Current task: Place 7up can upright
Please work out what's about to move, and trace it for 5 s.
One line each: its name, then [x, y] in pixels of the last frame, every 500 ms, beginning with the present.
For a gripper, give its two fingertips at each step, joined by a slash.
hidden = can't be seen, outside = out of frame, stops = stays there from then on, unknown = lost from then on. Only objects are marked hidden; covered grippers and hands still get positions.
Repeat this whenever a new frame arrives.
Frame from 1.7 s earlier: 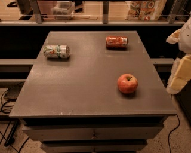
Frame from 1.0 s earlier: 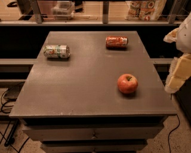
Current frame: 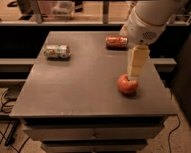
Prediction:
robot gripper: [132, 79]/[121, 33] [127, 78]/[116, 33] [116, 74]/[105, 32] [103, 67]/[96, 29] [94, 58]/[94, 25] [85, 59]/[85, 27] [76, 60]/[75, 28] [68, 60]/[66, 30] [62, 60]/[60, 32] [59, 61]/[57, 34] [56, 63]/[55, 37]

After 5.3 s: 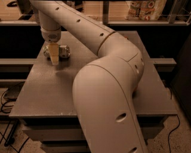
silver and green 7up can: [57, 51] [57, 50] [59, 49] [62, 45] [66, 42] [69, 41] [72, 41] [74, 42] [76, 45] [76, 47] [76, 50]
robot gripper: [55, 64]/[54, 39] [55, 60]/[54, 44] [56, 56]/[56, 44] [60, 52]/[60, 39] [62, 50]/[61, 34] [65, 48]/[64, 32] [67, 47]/[68, 30] [69, 47]/[72, 32] [70, 48]/[74, 34] [70, 50]/[76, 37] [70, 52]/[76, 39]

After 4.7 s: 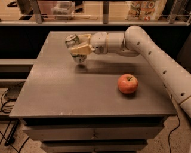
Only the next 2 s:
silver and green 7up can: [76, 48] [76, 50] [76, 51] [78, 52] [79, 53]
robot gripper: [70, 51]/[76, 38] [70, 53]/[76, 40] [71, 56]/[78, 39] [73, 60]/[81, 37] [75, 63]/[84, 35]

